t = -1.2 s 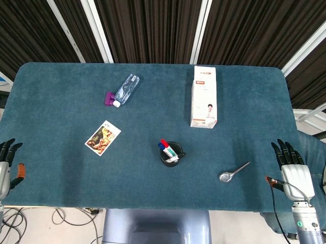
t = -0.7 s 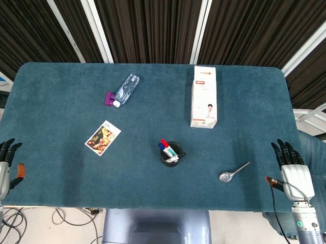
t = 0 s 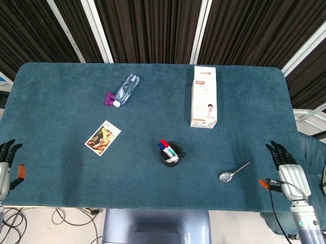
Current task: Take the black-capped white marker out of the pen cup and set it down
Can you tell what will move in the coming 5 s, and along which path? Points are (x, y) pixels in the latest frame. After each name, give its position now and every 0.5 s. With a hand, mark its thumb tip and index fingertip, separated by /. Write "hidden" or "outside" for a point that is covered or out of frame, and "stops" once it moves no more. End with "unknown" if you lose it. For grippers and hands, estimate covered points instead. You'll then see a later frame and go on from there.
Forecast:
black-capped white marker: (176, 158) (176, 158) (176, 158) (176, 158) (176, 158) (176, 158) (176, 158) (176, 158) (176, 157) (176, 155) (180, 144)
right robot hand: (259, 180)/(266, 144) (240, 172)/(243, 136) (214, 165)/(210, 139) (196, 161)/(192, 146) (185, 161)/(183, 151) (180, 160)/(179, 152) (180, 158)/(179, 152) (181, 158)/(179, 152) (181, 158)/(180, 152) (182, 155)/(181, 150) (187, 145)/(186, 140)

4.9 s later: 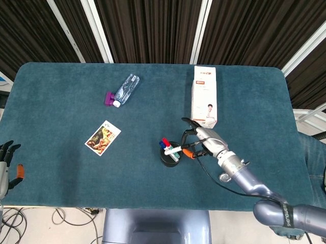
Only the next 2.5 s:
black-capped white marker: (177, 149) (192, 140) (203, 139) (206, 133) (210, 140) (215, 149)
right robot hand: (183, 150)/(182, 144) (197, 141)/(196, 136) (207, 140)/(206, 135) (206, 135)/(206, 128) (211, 141)/(209, 122) (221, 140)/(222, 107)

